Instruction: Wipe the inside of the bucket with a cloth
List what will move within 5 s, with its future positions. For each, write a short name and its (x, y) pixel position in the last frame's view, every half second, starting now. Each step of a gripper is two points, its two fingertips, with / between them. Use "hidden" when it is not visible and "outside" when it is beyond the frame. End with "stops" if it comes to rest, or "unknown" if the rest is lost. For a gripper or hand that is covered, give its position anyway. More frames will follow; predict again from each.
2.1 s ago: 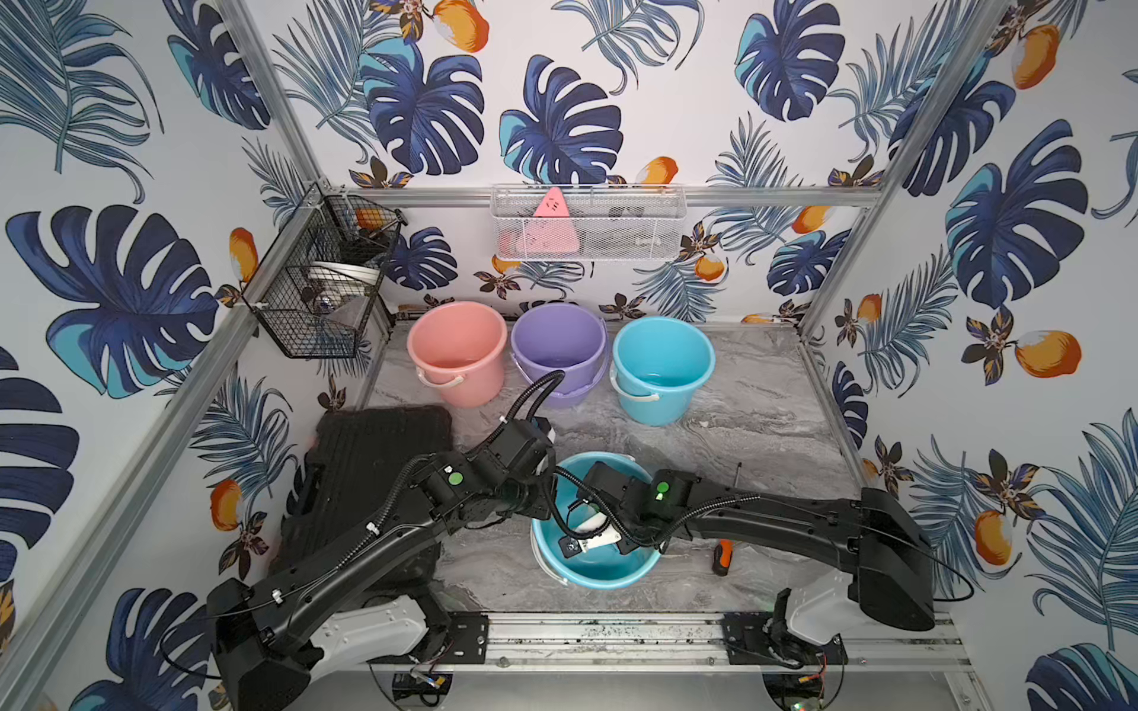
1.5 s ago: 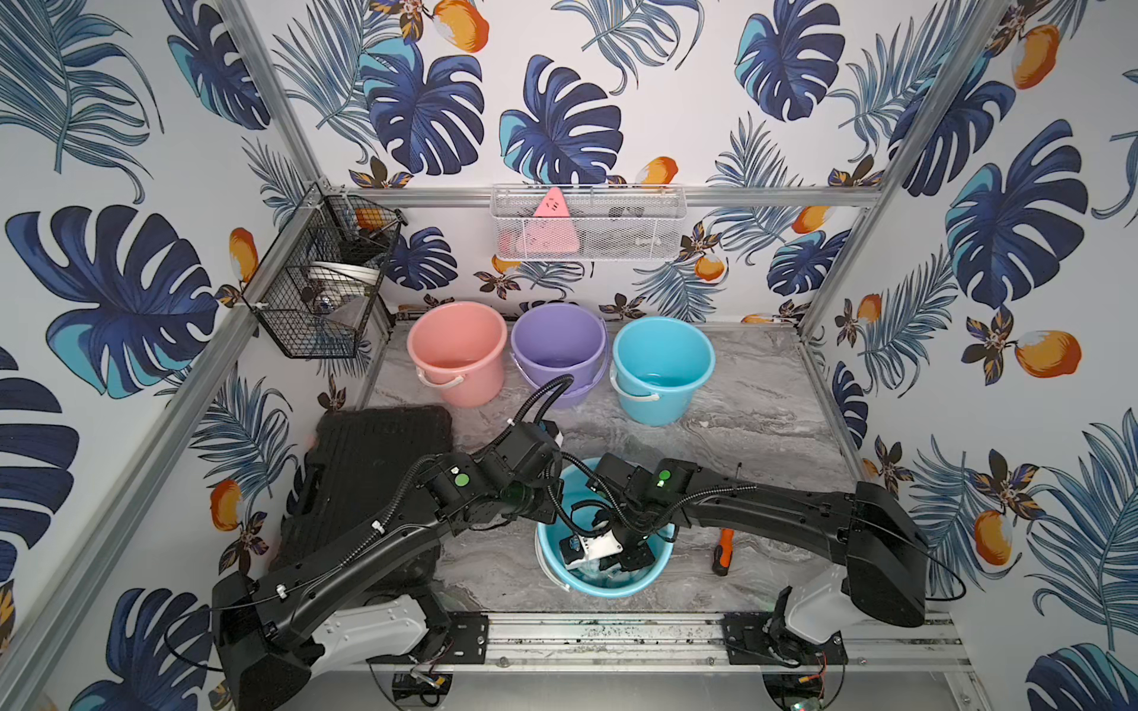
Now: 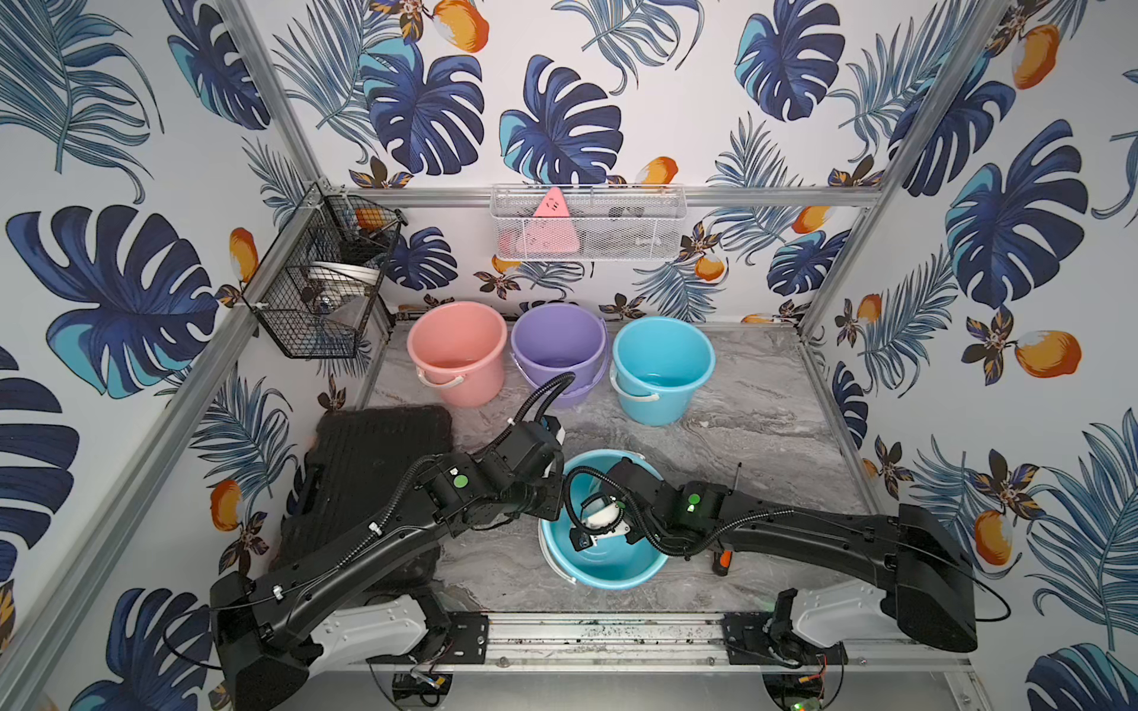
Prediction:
pale mint cloth: (605, 507) (629, 547) (613, 567) (609, 541) (605, 515) (602, 496) (606, 503) (615, 511) (619, 527) (609, 542) (617, 540)
robot's right gripper: (608, 500)/(607, 497) (625, 538)/(623, 535) (595, 565)/(594, 561) (586, 506)/(586, 502) (597, 485)/(596, 482) (593, 507)/(592, 505) (592, 496)/(591, 493) (622, 486)/(621, 482) (625, 508)/(623, 505) (607, 522)/(606, 519) (611, 509)/(611, 506)

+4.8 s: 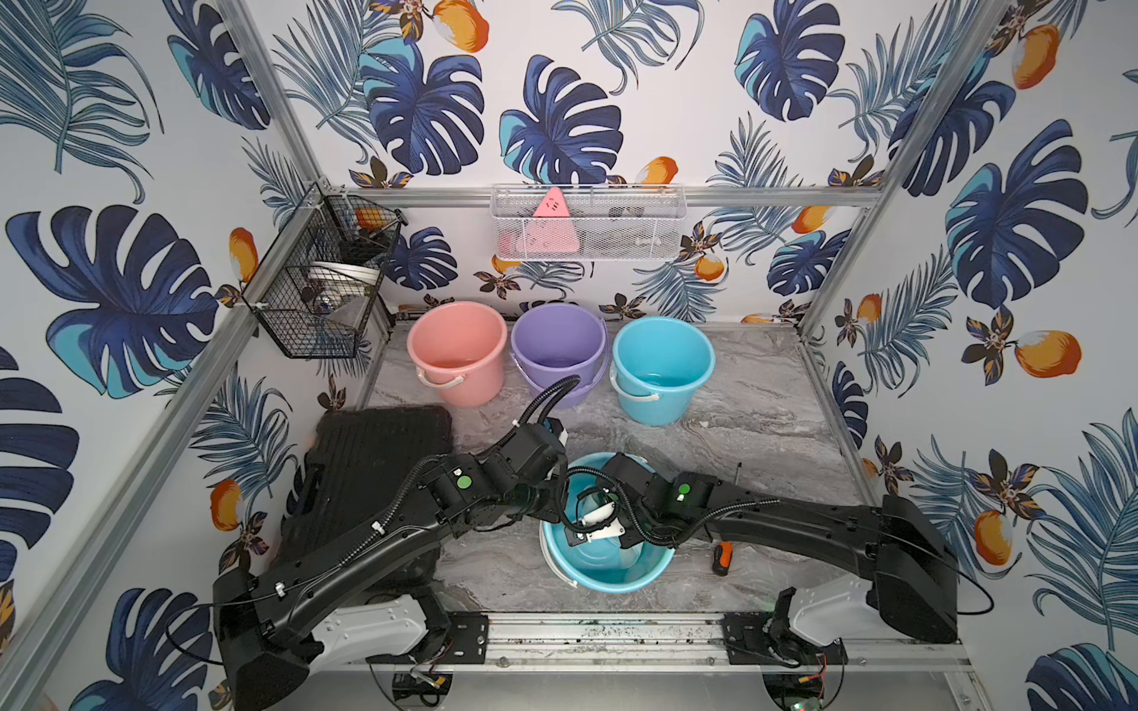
pale mint cloth: (605, 546) (637, 531) (645, 542) (634, 542) (623, 542) (616, 540) (624, 540) (621, 551) (609, 551) (607, 546) (603, 540)
robot's right gripper: (604, 515)/(603, 511) (625, 505)/(625, 501) (638, 519)/(640, 515) (624, 540)/(626, 537) (608, 535)/(610, 532) (608, 513)/(610, 511) (630, 527)/(632, 525) (612, 549)/(615, 548) (604, 544)/(607, 543) (601, 534)/(604, 534) (600, 531)/(603, 532)

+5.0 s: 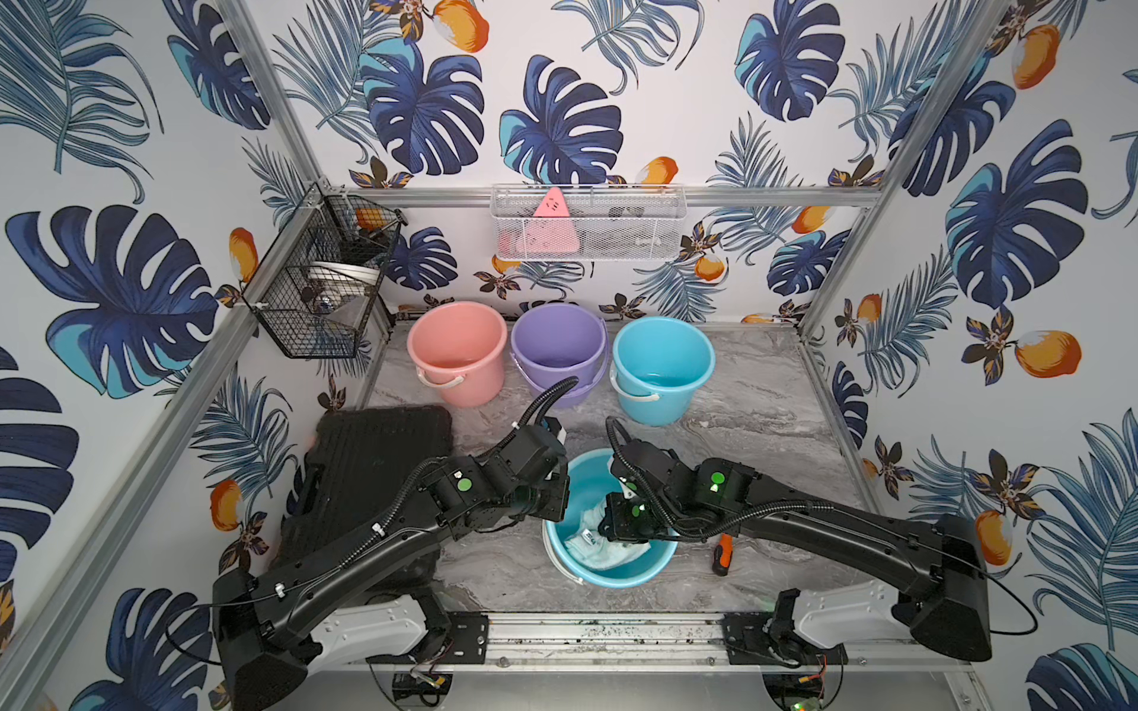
light blue bucket: (610, 517) (610, 517) (610, 501) (618, 496) (624, 496) (623, 511) (622, 522) stops
pale mint cloth: (603, 540) (590, 523) (594, 528) (596, 518) (600, 508) (612, 496) (619, 493) (619, 503) (619, 513) (616, 513) (622, 500)
robot's right gripper: (600, 531)/(603, 532) (583, 515)/(585, 517) (586, 520)/(588, 522) (595, 517)/(597, 518) (595, 490)/(598, 491) (603, 485)/(605, 482) (606, 502)/(605, 499) (600, 507)/(598, 505) (594, 530)/(592, 527) (598, 519)/(597, 516) (611, 495)/(610, 492)

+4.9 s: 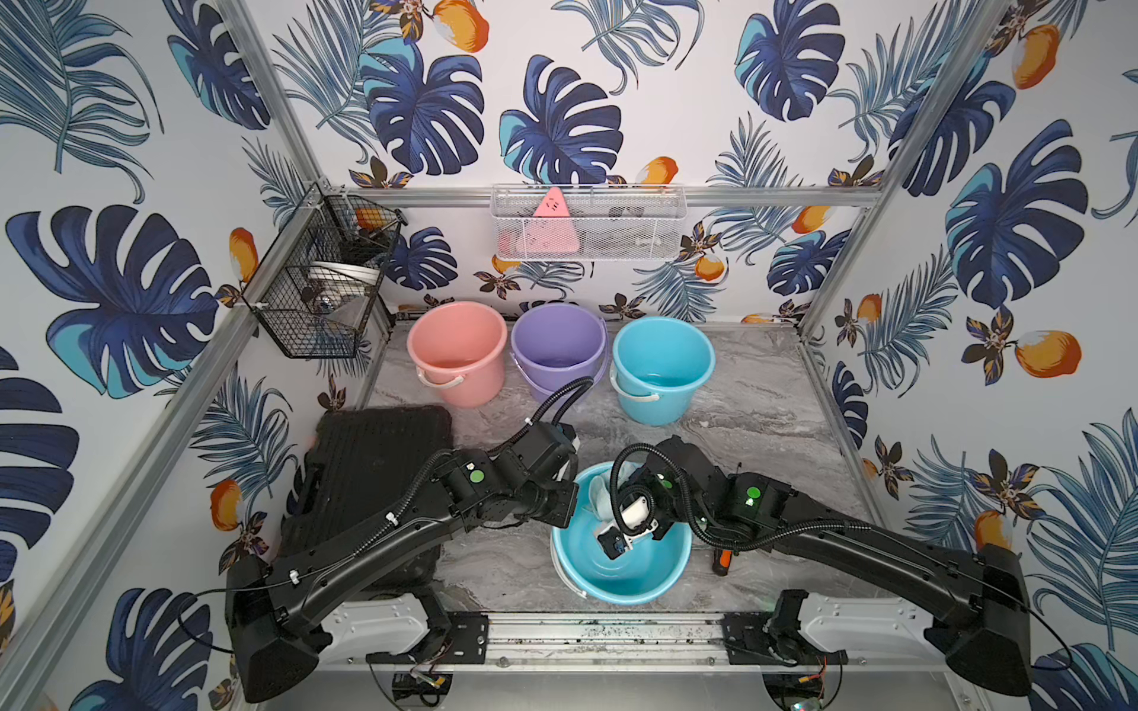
pale mint cloth: (613, 498) (654, 510) (673, 573) (619, 578) (584, 524) (610, 480) (655, 530) (619, 557) (593, 540) (583, 498) (617, 475)
robot's right gripper: (611, 500)/(609, 497) (645, 486)/(643, 483) (670, 561)/(668, 557) (604, 572)/(602, 568) (569, 526)/(569, 522) (604, 484)/(604, 481) (665, 533)/(664, 529) (630, 588)/(629, 584) (574, 560)/(574, 556) (567, 508)/(568, 504) (614, 473)/(614, 469)

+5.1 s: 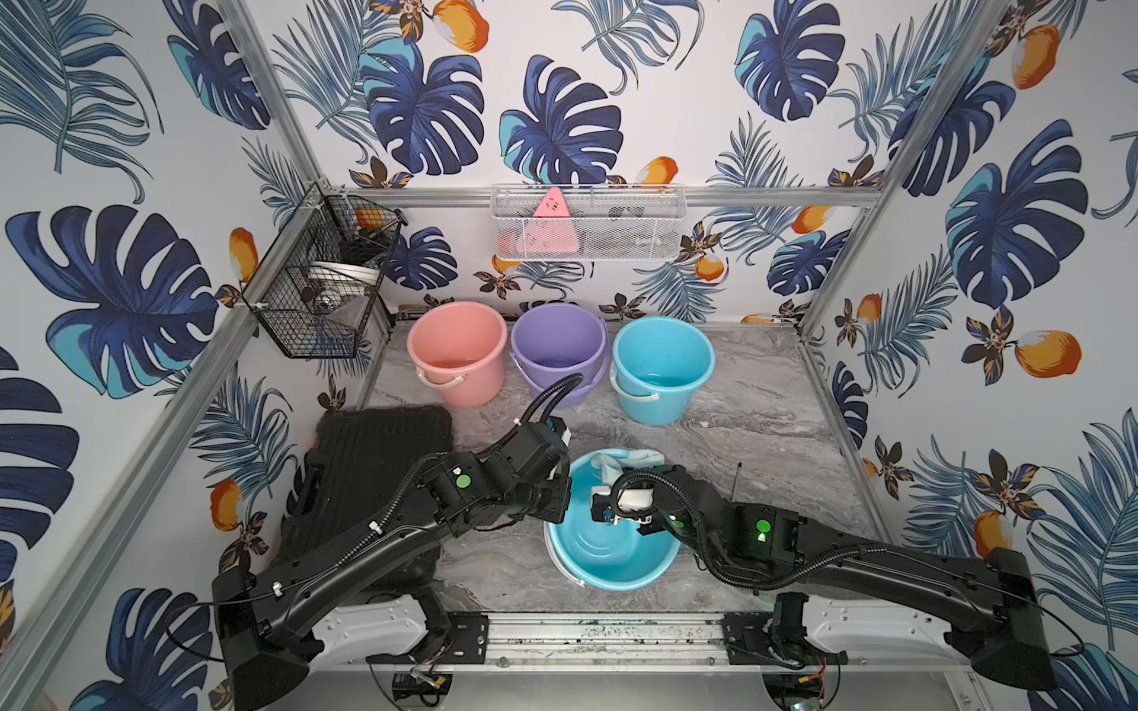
light blue bucket: (612, 519) (605, 512) (574, 478) (574, 467) (583, 464) stops
pale mint cloth: (624, 471) (653, 499) (665, 450) (679, 453) (670, 494) (676, 492) (683, 485) (684, 472) (685, 468) (688, 490) (688, 487)
robot's left gripper: (563, 494)/(568, 496) (553, 489)/(558, 490) (521, 467)/(525, 467) (523, 458)/(527, 457) (524, 452)/(537, 449) (499, 439)/(530, 435) (458, 432)/(503, 425) (435, 436)/(484, 426) (422, 431)/(472, 418) (417, 443)/(463, 428) (408, 453)/(451, 438)
robot's right gripper: (625, 473)/(626, 469) (665, 477)/(666, 473) (693, 427)/(697, 424) (698, 442)/(702, 441) (673, 476)/(694, 476) (669, 460)/(712, 461) (684, 438)/(731, 439) (698, 422)/(747, 428) (709, 386)/(761, 390) (720, 452)/(771, 457) (741, 453)/(789, 461)

